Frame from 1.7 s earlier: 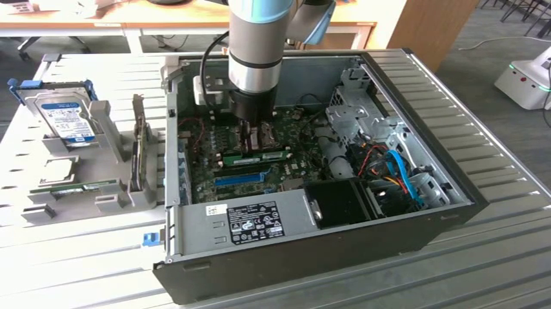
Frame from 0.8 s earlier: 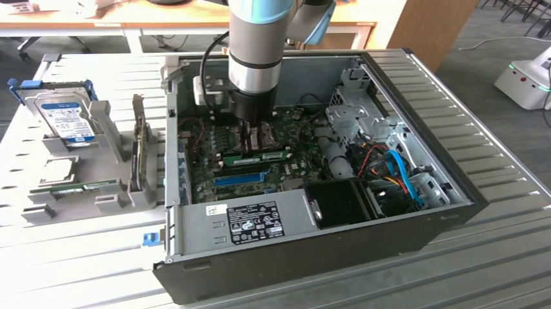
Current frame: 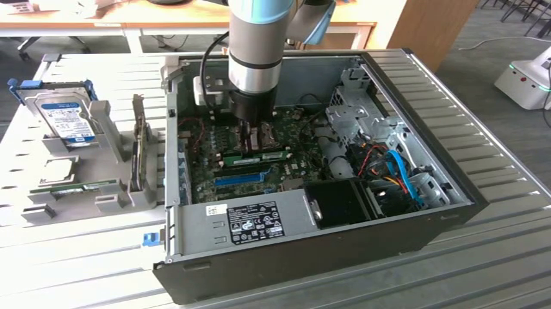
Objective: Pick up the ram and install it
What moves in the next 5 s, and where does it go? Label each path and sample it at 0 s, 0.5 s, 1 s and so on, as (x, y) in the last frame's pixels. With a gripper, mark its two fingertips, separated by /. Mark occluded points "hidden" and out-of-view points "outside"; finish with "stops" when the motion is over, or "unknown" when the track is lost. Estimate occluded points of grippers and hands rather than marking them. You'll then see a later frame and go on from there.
robot gripper: (252, 156)/(251, 153) (252, 156)/(251, 153) (252, 156)/(251, 153) (252, 153)/(251, 150) (252, 149)/(251, 146) (252, 144)/(251, 141) (252, 139)/(251, 136) (252, 134)/(251, 131) (252, 128)/(251, 124) (252, 122)/(251, 119) (252, 117)/(251, 114)

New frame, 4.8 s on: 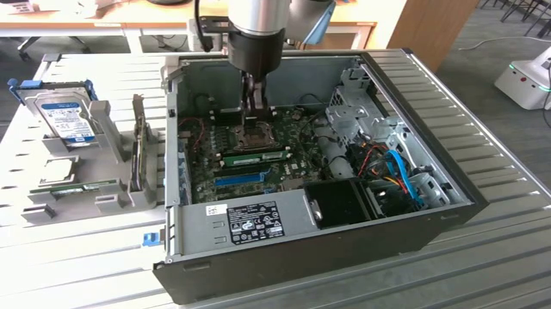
robot gripper: (252, 118)/(251, 115) (252, 116)/(252, 112) (253, 113)/(252, 110) (253, 110)/(252, 107) (254, 108)/(253, 105) (259, 108)/(258, 104) (263, 107)/(263, 104) (269, 107)/(268, 103) (273, 106)/(272, 103) stops

